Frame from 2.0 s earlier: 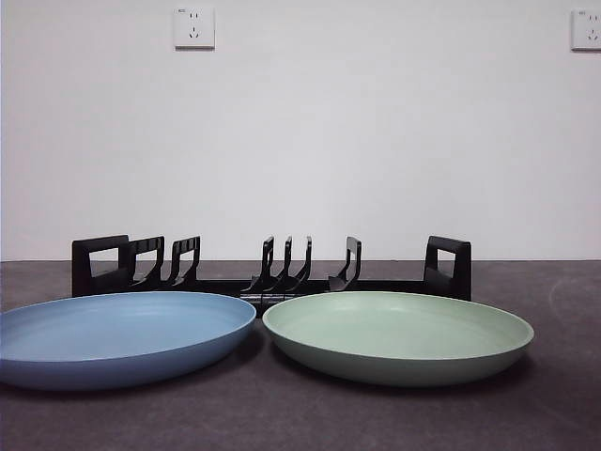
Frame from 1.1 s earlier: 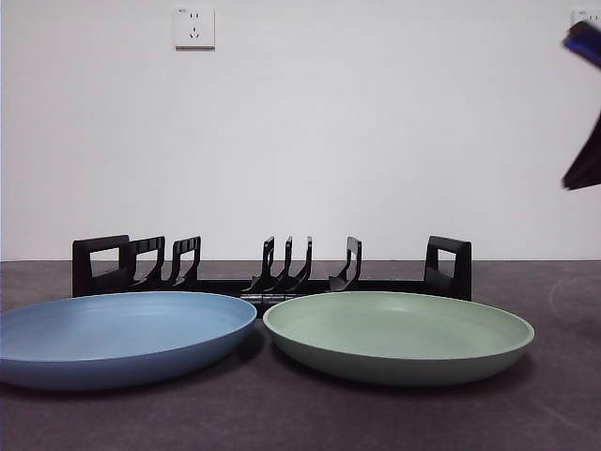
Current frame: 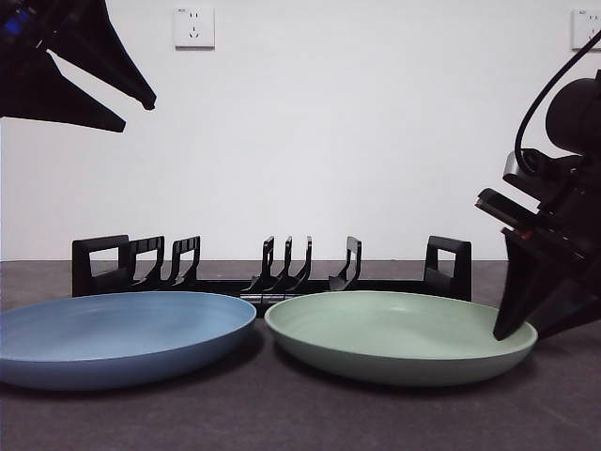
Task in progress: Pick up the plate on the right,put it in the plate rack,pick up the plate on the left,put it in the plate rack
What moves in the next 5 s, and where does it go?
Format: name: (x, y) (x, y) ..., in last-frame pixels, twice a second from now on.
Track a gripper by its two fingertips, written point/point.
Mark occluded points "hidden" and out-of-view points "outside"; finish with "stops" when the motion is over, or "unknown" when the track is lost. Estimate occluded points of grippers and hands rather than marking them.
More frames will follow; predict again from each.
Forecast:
green plate: (401, 337) (411, 312) (414, 226) (411, 161) (405, 142) (385, 151) (300, 81) (206, 72) (166, 137) (166, 199) (164, 206)
left gripper: (151, 104)/(123, 126) (176, 99)/(147, 120) (262, 80)/(237, 90) (318, 133)/(308, 114) (335, 190)/(332, 137) (353, 180)/(348, 147) outside (191, 44)/(172, 40) (176, 87)/(159, 84) (178, 152)/(161, 149) (178, 166)/(158, 165)
right gripper: (498, 336)/(532, 340) (503, 300)/(520, 301) (505, 213)/(523, 214) (497, 146)/(516, 150) (489, 117)/(510, 133) (477, 99)/(500, 138) outside outside outside outside outside

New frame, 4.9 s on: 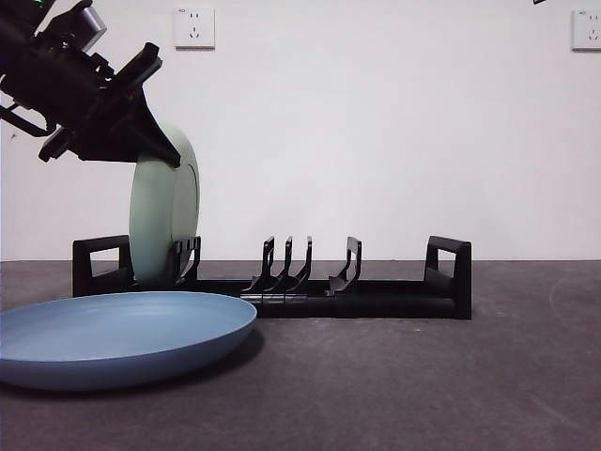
blue plate: (116, 340) (116, 340) (116, 340) (116, 340) (116, 340) (133, 301) (202, 192) (279, 157) (304, 150) (325, 151) (350, 118)
left gripper: (178, 163)/(161, 160) (176, 174)/(151, 179) (167, 41)/(127, 71) outside outside outside outside (253, 137)/(266, 94) (274, 173)/(276, 133) (301, 172)/(298, 149) (374, 102)/(365, 90)
right gripper: outside outside (398, 16)/(439, 49) (276, 184)/(324, 211) (251, 281)/(278, 296) (266, 311)/(276, 311) (324, 203)/(334, 203) (385, 163)/(395, 165) (407, 152)/(418, 154) (424, 123)/(437, 127) outside

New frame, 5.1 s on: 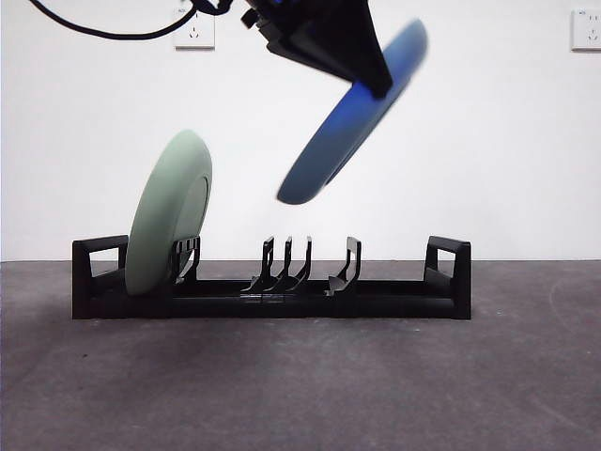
blue plate: (353, 113) (343, 106) (339, 165) (334, 206) (343, 214) (349, 217) stops
left gripper: (384, 92)/(374, 82) (363, 55)/(349, 54) (357, 109)/(343, 110) (356, 159)/(340, 158) (353, 172)/(323, 190) (342, 59)/(304, 91) outside outside outside outside outside

